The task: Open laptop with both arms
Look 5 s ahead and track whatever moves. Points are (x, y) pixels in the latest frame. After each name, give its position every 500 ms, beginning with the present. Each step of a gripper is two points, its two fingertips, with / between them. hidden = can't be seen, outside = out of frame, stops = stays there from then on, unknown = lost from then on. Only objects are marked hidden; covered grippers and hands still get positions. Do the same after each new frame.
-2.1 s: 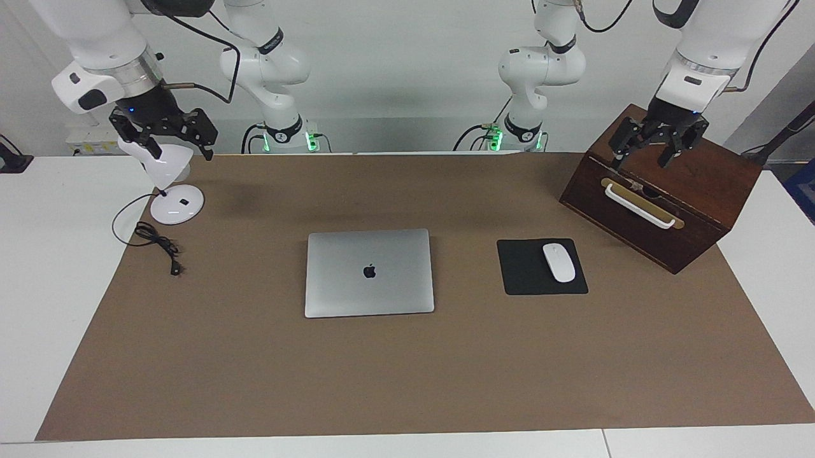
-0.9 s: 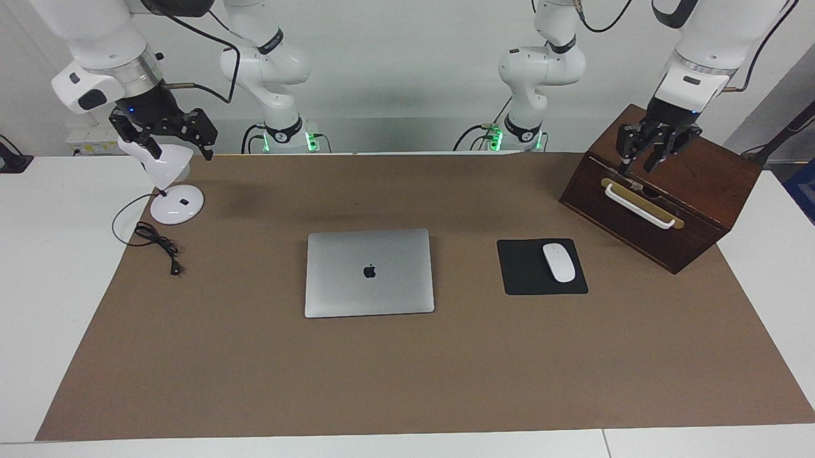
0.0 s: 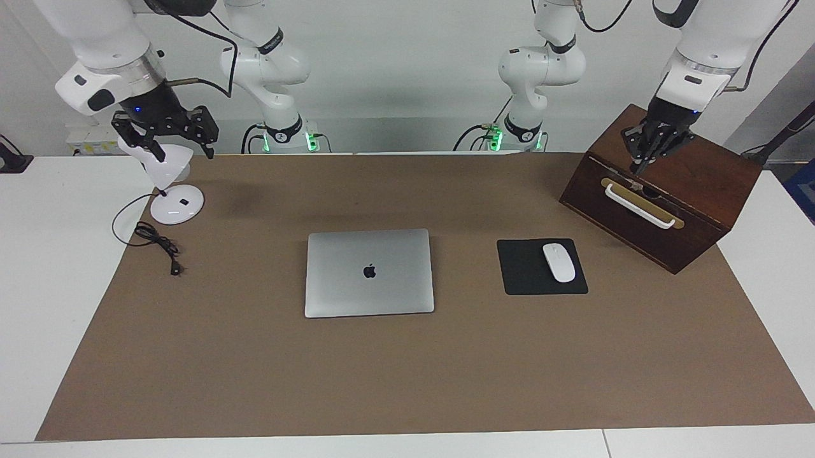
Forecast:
robot's left gripper: (637, 171)/(637, 171) (642, 179)/(643, 179) (641, 186)/(642, 186) (612, 213)/(613, 213) (549, 212)/(549, 212) (503, 202)/(503, 203) (481, 201)/(481, 201) (460, 215)/(460, 215) (447, 223)/(447, 223) (434, 224)/(434, 224) (428, 233)/(428, 233)
robot's right gripper: (164, 158)/(209, 155) (168, 159)/(215, 153) (200, 173)/(239, 165) (232, 182)/(275, 171) (256, 194)/(290, 183) (287, 208)/(313, 195) (306, 219)/(327, 205) (326, 227)/(343, 215) (329, 233)/(345, 220) (324, 242)/(341, 229) (324, 247)/(341, 233)

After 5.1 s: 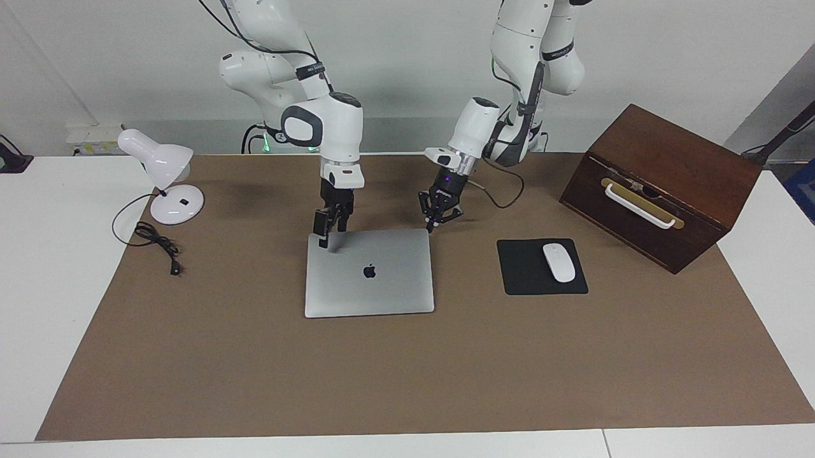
robot's right gripper: (325, 247)/(341, 233) (326, 251)/(342, 237) (326, 252)/(343, 238) (326, 252)/(343, 238) (324, 256)/(342, 242) (312, 266)/(332, 252) (287, 280)/(312, 266) (274, 290)/(302, 276) (249, 305)/(285, 290) (249, 309)/(287, 293) (252, 239)/(296, 225)

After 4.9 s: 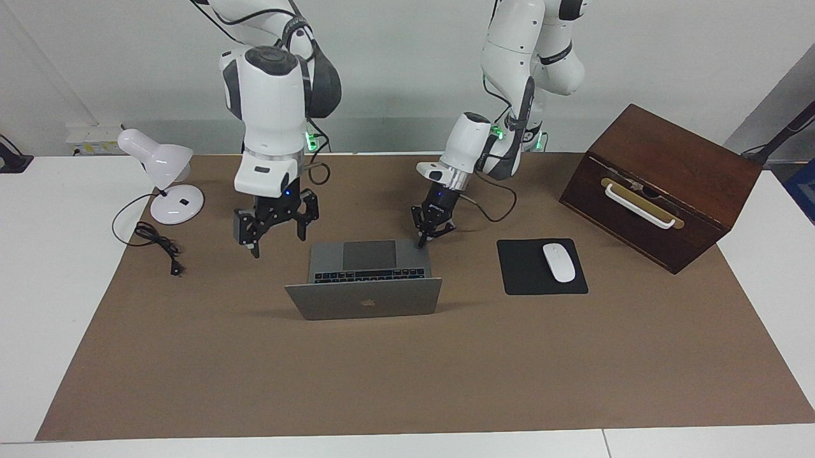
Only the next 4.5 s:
robot's left gripper: (421, 248)/(421, 248) (417, 248)/(417, 248) (437, 240)/(437, 240) (501, 226)/(501, 226) (580, 206)/(585, 206) (632, 170)/(672, 170) (632, 164)/(674, 161) (616, 172)/(657, 169) stops
robot's right gripper: (256, 253)/(298, 238) (232, 192)/(278, 181) (224, 149)/(270, 142) (219, 166)/(264, 164) (219, 165)/(264, 163) (184, 156)/(228, 157) (168, 154)/(212, 155) (167, 155)/(211, 155) (172, 165)/(218, 164) (196, 169)/(244, 167)

